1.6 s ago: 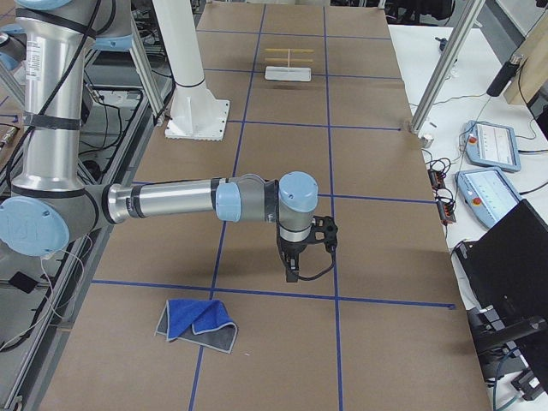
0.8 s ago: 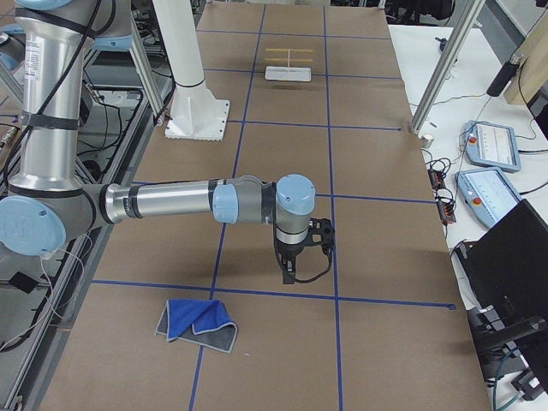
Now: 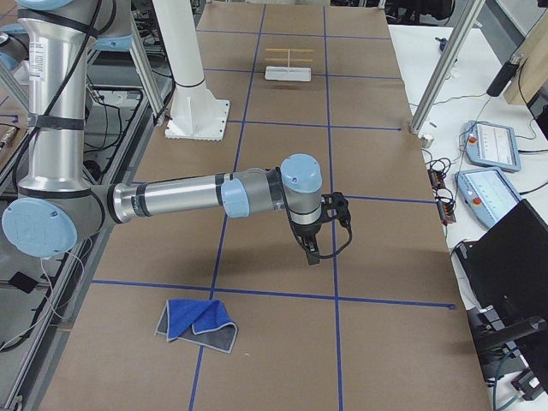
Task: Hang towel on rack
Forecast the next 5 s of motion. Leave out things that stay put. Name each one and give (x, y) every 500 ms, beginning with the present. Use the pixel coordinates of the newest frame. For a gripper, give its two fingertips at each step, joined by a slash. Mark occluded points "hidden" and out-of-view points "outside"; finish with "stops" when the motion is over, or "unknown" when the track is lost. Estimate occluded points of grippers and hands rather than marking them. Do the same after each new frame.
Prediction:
blue and gray towel: (197, 324) (197, 324) (197, 324) (197, 324) (197, 324) (197, 324) (197, 324) (197, 324) (213, 320) (266, 307) (320, 286)
robot's right gripper: (304, 235)/(311, 262) (277, 253)/(284, 281) (244, 277)/(249, 305) (225, 305)/(229, 334) (223, 308)/(227, 335) (228, 307)/(233, 335) (231, 314)/(235, 337) (236, 322)/(236, 322) (251, 306)/(251, 306) (305, 287)/(305, 287) (357, 245)/(357, 245)

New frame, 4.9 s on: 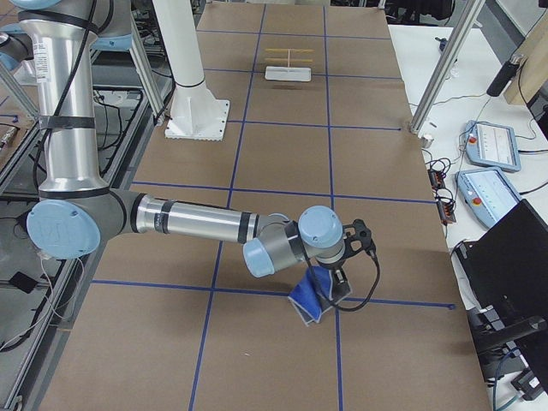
blue and gray towel: (319, 294) (327, 230) (336, 166) (335, 127) (324, 119) (312, 111) (305, 104) (302, 99) (299, 96) stops
robot's left gripper: outside outside (329, 1)/(330, 0) (330, 23)/(334, 20) (326, 52)/(332, 49) (320, 60)/(328, 56) (317, 64)/(325, 60) (312, 69)/(320, 65) (307, 75)/(315, 72) (304, 77)/(312, 75) (305, 78)/(312, 76)
robot's right gripper: (351, 252)/(351, 252) (376, 174)/(376, 174) (357, 116)/(357, 117) (343, 90)/(343, 90) (332, 83)/(332, 83) (313, 83)/(313, 83) (300, 74)/(300, 74) (301, 70)/(301, 70) stops

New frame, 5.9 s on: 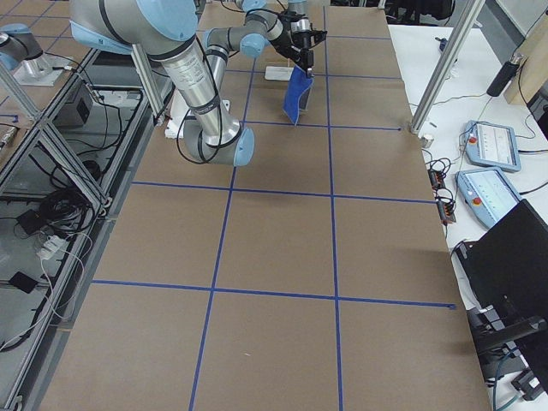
blue and gray towel: (298, 92) (302, 94) (303, 94) (304, 93) (306, 89) (304, 77) (301, 63) (301, 58) (301, 56) (301, 55) (302, 60)
robot's left gripper: (304, 83)/(309, 81) (306, 83)/(306, 83) (306, 83)/(306, 82) (306, 82)/(307, 82) (308, 78)/(308, 78) (309, 61)/(309, 61) (304, 53)/(304, 53) (302, 43)/(303, 43) (302, 41)/(302, 41) (304, 42)/(305, 43) (309, 32)/(311, 35)
robot's right gripper: (299, 65)/(299, 65) (299, 66)/(299, 66) (296, 64)/(299, 65) (286, 57)/(297, 62) (287, 65)/(301, 74) (317, 89)/(330, 101) (345, 125)/(356, 141) (351, 157)/(362, 175) (353, 170)/(365, 189) (354, 177)/(367, 197) (354, 190)/(366, 211)

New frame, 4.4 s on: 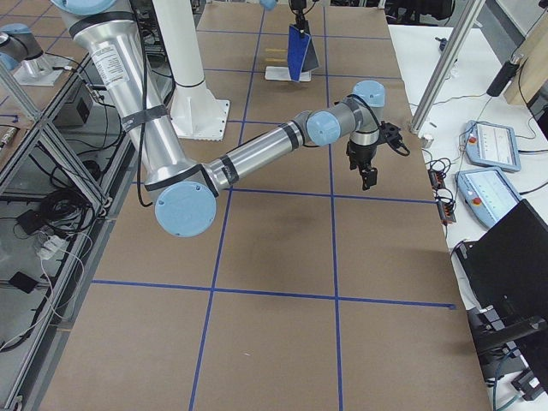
robot's left gripper: (304, 42)/(304, 42) (307, 35)/(309, 38) (315, 20)/(314, 25) outside/(314, 7) outside/(309, 1) outside/(304, 0) outside stops
robot's right gripper: (354, 175)/(366, 194) (354, 185)/(366, 205) (352, 214)/(365, 237) (336, 252)/(348, 278) (315, 273)/(323, 302) (312, 272)/(320, 301) (312, 270)/(321, 299) (314, 269)/(323, 297) (314, 266)/(322, 295) (314, 263)/(322, 292) (314, 259)/(322, 288)

